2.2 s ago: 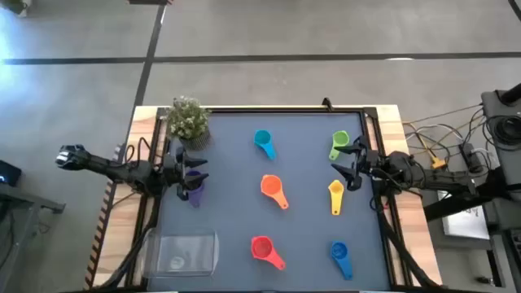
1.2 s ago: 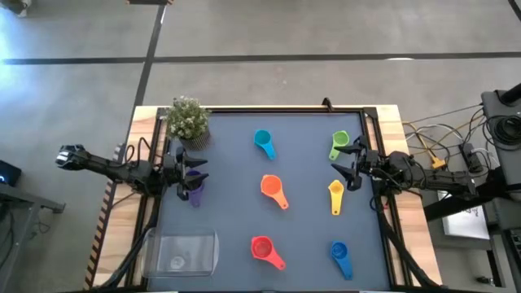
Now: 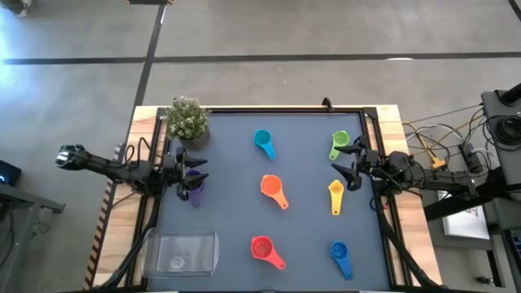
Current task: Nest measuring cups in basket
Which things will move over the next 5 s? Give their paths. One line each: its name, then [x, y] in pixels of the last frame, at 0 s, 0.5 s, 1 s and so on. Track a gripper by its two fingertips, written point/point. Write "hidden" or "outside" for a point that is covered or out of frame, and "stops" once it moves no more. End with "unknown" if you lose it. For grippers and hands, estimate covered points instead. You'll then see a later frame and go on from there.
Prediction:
robot's right gripper: [328, 166]/[330, 152] [328, 166]/[330, 152] [328, 166]/[330, 152] [333, 157]/[333, 147] [342, 136]/[347, 128] [318, 159]/[321, 147] [297, 181]/[299, 170] [286, 200]/[287, 188] [281, 207]/[282, 197] [277, 203]/[277, 201] [274, 198]/[274, 198]

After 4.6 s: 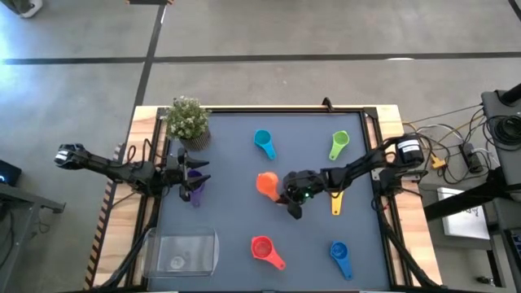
orange measuring cup: [269, 186] [267, 193] [265, 199] [266, 204] [267, 217] [268, 226] [265, 221] [259, 211] [253, 197] [252, 183] [254, 177]
robot's right gripper: [276, 201]/[276, 201] [274, 200]/[274, 200] [274, 201]/[274, 201] [274, 206]/[274, 206] [273, 211]/[273, 211] [279, 224]/[279, 224] [278, 225]/[278, 225] [271, 211]/[271, 211] [260, 209]/[260, 209] [259, 184]/[259, 184] [258, 184]/[258, 184]

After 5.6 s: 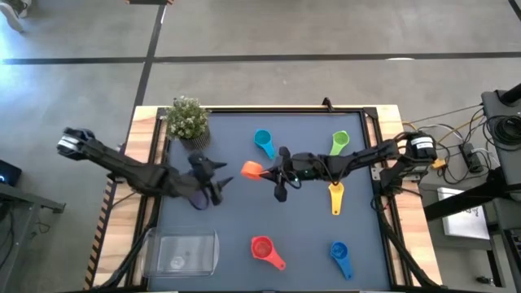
orange measuring cup: [256, 171] [254, 173] [253, 175] [253, 176] [253, 177] [247, 189] [212, 181] [196, 180] [195, 183] stops
robot's left gripper: [228, 165]/[234, 177] [238, 172]/[244, 184] [237, 170]/[244, 181] [240, 174]/[242, 177] [240, 175]/[240, 175] [234, 180]/[234, 180] [195, 173]/[195, 173] [180, 175]/[180, 175] [182, 177]/[182, 177] [184, 178]/[184, 178] [185, 180]/[186, 180]
robot's right gripper: [260, 174]/[260, 174] [260, 174]/[260, 174] [260, 177]/[260, 177] [260, 178]/[260, 178] [262, 179]/[262, 179] [270, 178]/[270, 171] [274, 178]/[274, 169] [273, 178]/[273, 169] [271, 179]/[270, 170] stops

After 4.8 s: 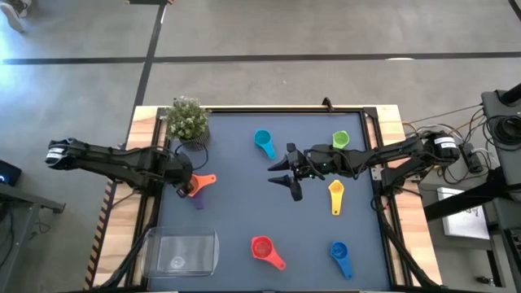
orange measuring cup: [198, 183] [199, 186] [199, 186] [200, 186] [208, 180] [221, 174] [242, 170] [262, 166] stops
purple measuring cup: [196, 190] [195, 192] [195, 192] hidden hidden [218, 183] [238, 179] [259, 175] stops
robot's left gripper: [184, 178]/[184, 178] [185, 176]/[188, 179] [187, 175]/[190, 185] [187, 187]/[186, 197] [195, 194]/[194, 199] [221, 185]/[221, 185] [249, 176]/[249, 177] [258, 179]/[258, 179] [257, 173]/[257, 182] [254, 165]/[257, 174] [250, 173]/[253, 181]
robot's right gripper: [269, 179]/[268, 171] [269, 179]/[268, 171] [269, 180]/[269, 172] [270, 180]/[269, 173] [270, 180]/[269, 172] [281, 175]/[280, 166] [294, 167]/[295, 159] [296, 165]/[297, 157] [300, 163]/[302, 155] [309, 157]/[312, 149] [294, 166]/[296, 158]

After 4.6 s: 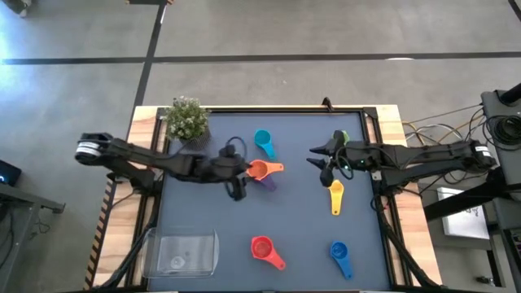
red measuring cup: [266, 251] [266, 251] [266, 251] [266, 251] [267, 251] [271, 250] [272, 235] [271, 210] [271, 185] [268, 174] [263, 173]
robot's left gripper: [253, 167]/[256, 176] [250, 170]/[253, 178] [248, 177]/[250, 185] [240, 174]/[242, 182] [238, 177]/[240, 185] [237, 177]/[239, 184] [236, 177]/[238, 185] [229, 178]/[232, 186] [223, 177]/[225, 185] [216, 173]/[219, 180] [215, 173]/[218, 180]
robot's right gripper: [306, 159]/[309, 152] [290, 167]/[292, 159] [278, 196]/[276, 188] [271, 231]/[268, 222] [265, 242]/[263, 234] [265, 239]/[264, 236] [265, 234]/[265, 234] [269, 207]/[269, 207] [270, 169]/[270, 169] [263, 160]/[263, 160] [260, 157]/[260, 157]

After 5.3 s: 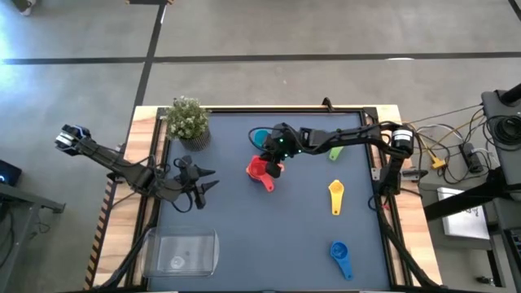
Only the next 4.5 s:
robot's left gripper: [216, 173]/[219, 180] [216, 173]/[219, 180] [225, 176]/[228, 184] [245, 179]/[247, 187] [261, 188]/[262, 195] [262, 193]/[262, 193] [265, 192]/[265, 192] [267, 189]/[267, 189] [270, 186]/[270, 186] [261, 193]/[261, 193]
robot's right gripper: [260, 158]/[260, 157] [264, 160]/[265, 155] [274, 160]/[276, 154] [276, 154]/[279, 148] [280, 157]/[282, 153] [277, 161]/[278, 159] [277, 162]/[278, 160] [276, 167]/[276, 165] [272, 172]/[273, 170] [273, 164]/[273, 162]

